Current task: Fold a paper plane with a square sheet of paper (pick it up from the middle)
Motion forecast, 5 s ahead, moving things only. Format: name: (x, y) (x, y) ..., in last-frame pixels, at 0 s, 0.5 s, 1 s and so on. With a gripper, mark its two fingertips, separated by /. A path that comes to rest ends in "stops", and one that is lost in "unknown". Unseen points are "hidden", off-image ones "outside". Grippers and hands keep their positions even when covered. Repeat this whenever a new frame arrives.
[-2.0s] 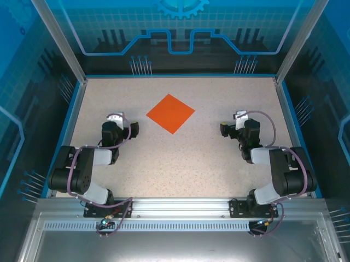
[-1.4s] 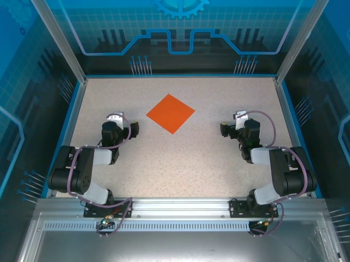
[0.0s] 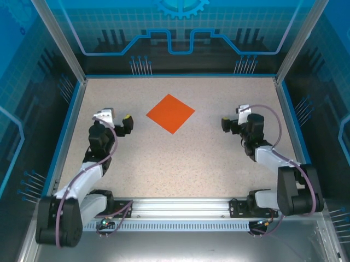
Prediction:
orange square sheet of paper: (171, 114) (171, 114) (171, 114) (171, 114) (171, 114) (180, 119) (186, 127) (186, 127) (189, 139) (192, 145) (192, 145)
robot's left gripper: (108, 116)/(128, 115) (102, 119)/(120, 112) (119, 131)/(133, 123) (128, 136)/(141, 128) (130, 136)/(143, 129) (131, 139)/(144, 133) (135, 143)/(149, 138) (135, 147)/(148, 141) (138, 148)/(152, 143) (142, 151)/(157, 147) (140, 149)/(155, 145)
robot's right gripper: (225, 118)/(244, 115) (221, 117)/(237, 122) (188, 118)/(202, 120) (176, 109)/(188, 112) (170, 105)/(181, 109) (180, 116)/(191, 121) (178, 127)/(191, 130) (170, 131)/(183, 132) (174, 144)/(186, 144) (180, 156)/(194, 153) (169, 158)/(181, 156)

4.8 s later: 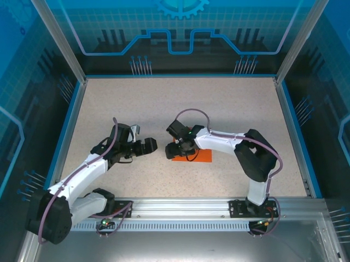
robot's left gripper: (140, 149)/(156, 145) (139, 149)/(155, 145) (143, 149)/(159, 145) (149, 148)/(164, 145) stops
robot's right gripper: (170, 155)/(183, 152) (170, 159)/(182, 157) (175, 147)/(193, 144) (184, 144)/(202, 141) (182, 146)/(200, 144) (182, 146)/(200, 144) (182, 144)/(200, 143) (183, 146)/(200, 145) (184, 146)/(198, 145) (183, 146)/(200, 144) (184, 146)/(202, 145)

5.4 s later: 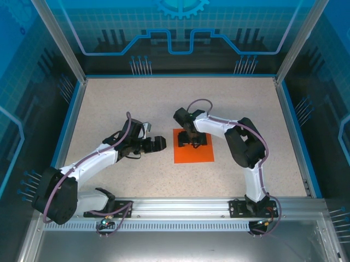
orange square sheet of paper: (193, 145) (192, 145) (187, 144) (182, 142) (181, 143) (185, 146) (189, 146) (183, 148) (185, 150) (188, 150) (188, 150)
robot's left gripper: (149, 148)/(164, 145) (149, 148)/(164, 145) (149, 148)/(164, 145) (148, 147)/(164, 144) (149, 146)/(164, 143) (148, 148)/(163, 145) (155, 146)/(169, 140) (160, 143)/(174, 137) (161, 143)/(175, 137) stops
robot's right gripper: (185, 147)/(200, 146) (185, 146)/(195, 145) (188, 145)/(193, 145) (180, 140)/(184, 141) (179, 143)/(183, 145) (185, 146)/(190, 149) (193, 144)/(198, 146) (181, 149)/(186, 152) (184, 149)/(194, 153) (190, 149)/(200, 153) (190, 151)/(196, 153)

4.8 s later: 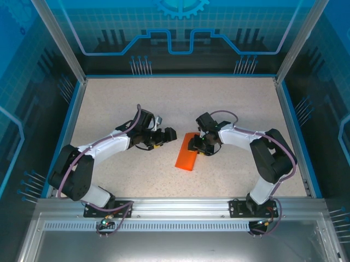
orange square sheet of paper: (188, 151) (188, 148) (190, 147) (189, 148) (185, 147) (183, 147) stops
robot's left gripper: (163, 144)/(176, 139) (163, 143)/(177, 138) (164, 144)/(177, 139) (165, 144)/(179, 139) (166, 143)/(179, 139) (166, 143)/(179, 138) (165, 142)/(177, 138) (166, 141)/(171, 139) (167, 141)/(169, 140) (169, 141)/(169, 141) (173, 145)/(173, 145)
robot's right gripper: (190, 150)/(198, 153) (190, 147)/(196, 149) (191, 146)/(199, 148) (191, 147)/(197, 148) (188, 145)/(192, 147) (184, 146)/(189, 148) (184, 147)/(191, 150) stops

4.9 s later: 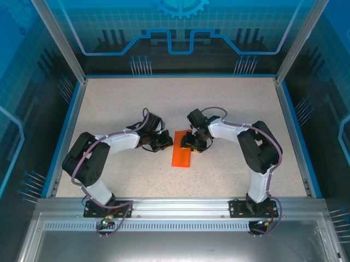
robot's left gripper: (172, 145)/(172, 145) (177, 146)/(177, 146) (177, 149)/(177, 149) stops
robot's right gripper: (184, 148)/(192, 151) (184, 148)/(192, 151) (184, 148)/(192, 151) (187, 141)/(191, 143) (184, 148)/(185, 149) (187, 152)/(187, 152) (187, 153)/(188, 153) (188, 157)/(189, 157) (189, 161)/(189, 161) (187, 162)/(188, 162) (188, 165)/(188, 166)

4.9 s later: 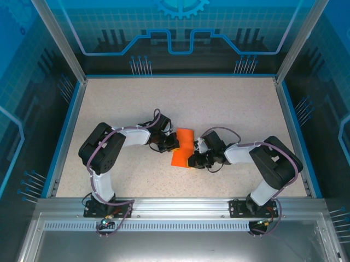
robot's right gripper: (188, 165)/(188, 166) (189, 167)/(190, 167) (192, 150)/(192, 150) (189, 146)/(189, 146) (190, 146)/(190, 147) (192, 143)/(192, 143) (191, 139)/(191, 139) (191, 140)/(192, 140) (192, 139)/(192, 139) (192, 137)/(192, 138) (192, 135)/(192, 135)

